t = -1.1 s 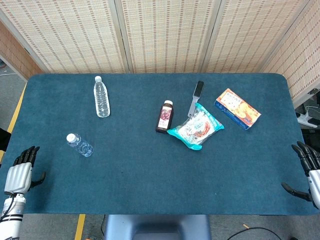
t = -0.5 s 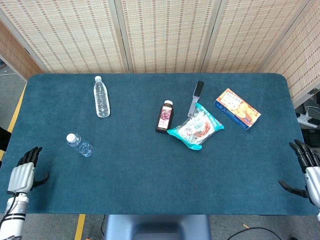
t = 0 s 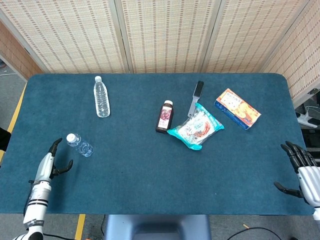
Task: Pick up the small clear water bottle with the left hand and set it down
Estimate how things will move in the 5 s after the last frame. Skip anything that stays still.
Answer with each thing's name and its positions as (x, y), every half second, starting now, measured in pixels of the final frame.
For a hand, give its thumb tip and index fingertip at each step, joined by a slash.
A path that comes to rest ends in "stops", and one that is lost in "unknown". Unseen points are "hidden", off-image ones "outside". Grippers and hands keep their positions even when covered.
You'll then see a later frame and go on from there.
small clear water bottle: (81, 145) (81, 145) (83, 143) (83, 143) (77, 143) (69, 139) (67, 137) (70, 138) (66, 140) (68, 138) (59, 129)
left hand: (72, 160)/(62, 139) (81, 154)/(70, 134) (90, 151)/(77, 132) (90, 147)/(79, 130) (83, 142)/(77, 129) (76, 138)/(72, 128) (74, 135)/(70, 125) (74, 135)/(70, 125) (73, 138)/(68, 128) (71, 135)/(68, 125) (68, 128)/(62, 117)
right hand: (274, 182)/(281, 145) (273, 183)/(278, 145) (272, 185)/(277, 146) (271, 185)/(274, 147) (270, 185)/(272, 147) stops

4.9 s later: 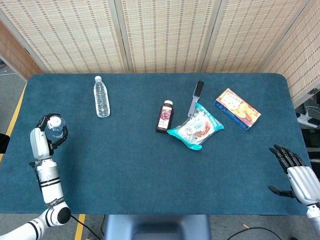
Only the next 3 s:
small clear water bottle: (57, 127) (67, 137) (66, 135) (75, 143) (78, 146) (75, 147) (74, 147)
left hand: (66, 126)/(60, 115) (75, 136)/(71, 125) (74, 134)/(70, 124) (84, 143)/(71, 125) (86, 148)/(72, 127) (81, 144)/(68, 121) (79, 141)/(66, 116)

